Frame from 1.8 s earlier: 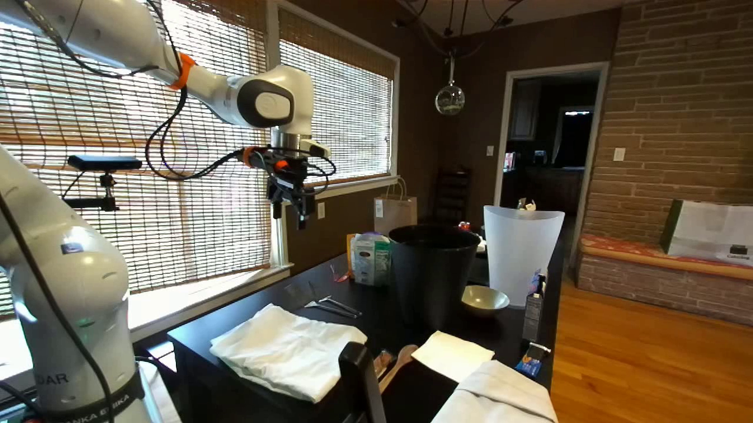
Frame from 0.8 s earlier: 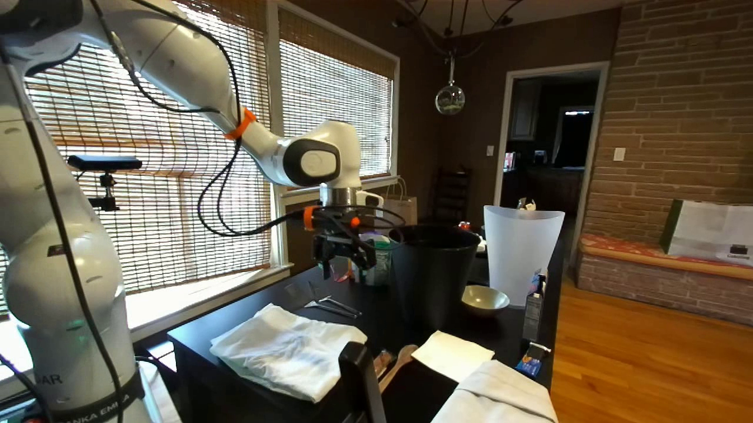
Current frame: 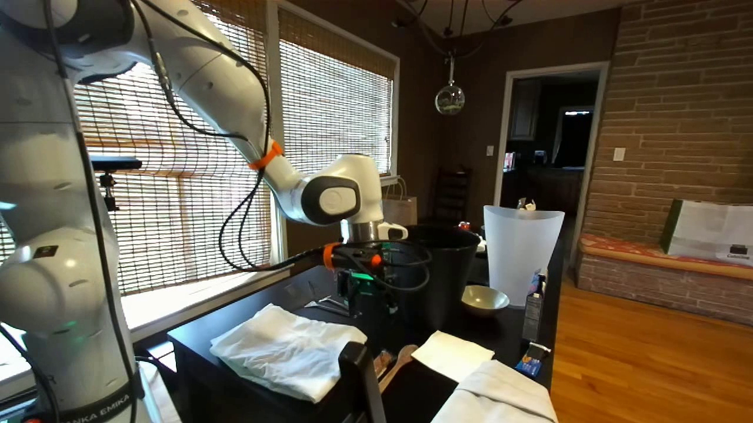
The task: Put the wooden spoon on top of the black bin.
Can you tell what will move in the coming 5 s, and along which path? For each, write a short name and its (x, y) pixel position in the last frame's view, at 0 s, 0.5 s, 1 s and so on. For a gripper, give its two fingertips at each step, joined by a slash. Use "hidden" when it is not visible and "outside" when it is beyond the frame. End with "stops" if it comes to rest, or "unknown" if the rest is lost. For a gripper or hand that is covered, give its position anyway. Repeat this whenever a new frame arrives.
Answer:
wooden spoon: (384, 383) (384, 383) (384, 383) (384, 383) (384, 383) (384, 383) (382, 382) (381, 368) (378, 344) (378, 306) (391, 263)
gripper: (391, 323)/(357, 317) (395, 371)/(362, 359) (399, 392)/(367, 377) (404, 393)/(375, 378) (405, 391)/(384, 380) (407, 393)/(384, 381) (397, 387)/(390, 383) (394, 375)/(388, 371) (382, 348)/(375, 345) (383, 311)/(375, 308) (400, 259)/(393, 257)

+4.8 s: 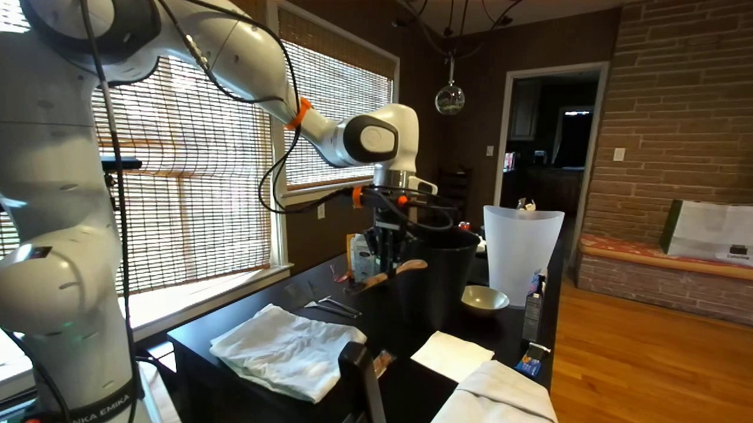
wooden spoon: (386, 276) (398, 244) (399, 244) (399, 243) (405, 240) (416, 236) (420, 236) (423, 235) stops
gripper: (393, 279)/(385, 277) (404, 245)/(398, 244) (404, 248)/(397, 246) (403, 247)/(397, 246) (401, 242)/(397, 241) (409, 239)/(406, 238) (411, 239)/(409, 238) (414, 239)/(412, 238) (417, 237)/(416, 236) stops

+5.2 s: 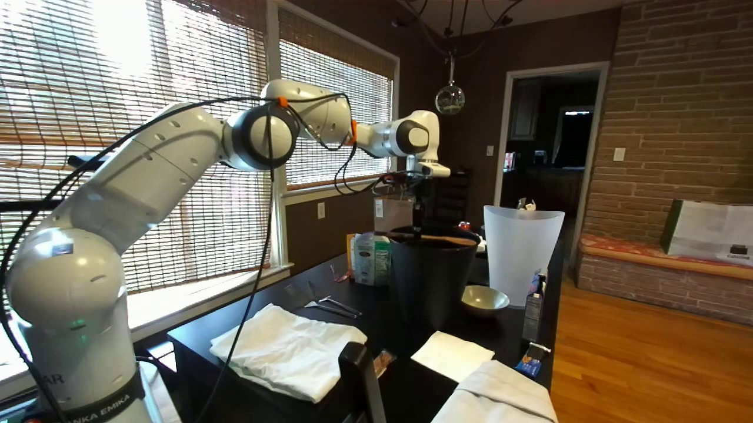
gripper: (419, 239)/(420, 238) (422, 238)/(422, 237) (424, 236)/(425, 234) (427, 235)/(428, 234) (429, 235)/(430, 234) (429, 235)/(430, 234) (429, 235)/(430, 233) (429, 234)/(430, 233) (426, 240)/(430, 235) (427, 229)/(433, 223) (433, 214)/(434, 207)

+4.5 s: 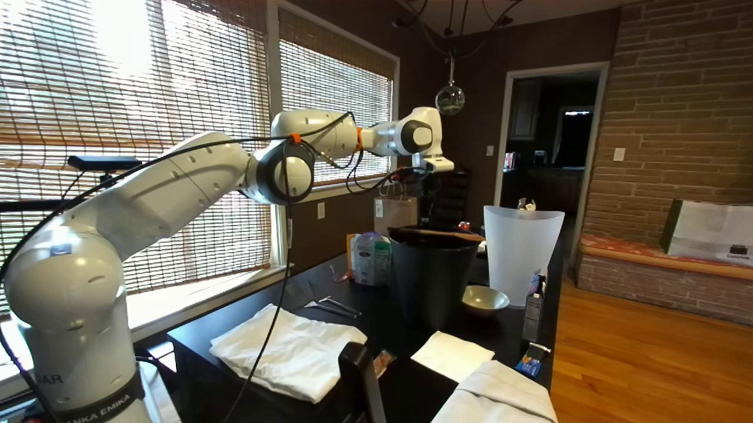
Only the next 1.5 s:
gripper: (428, 229)/(433, 222) (433, 212)/(434, 206) (444, 194)/(438, 189) (449, 181)/(441, 177)

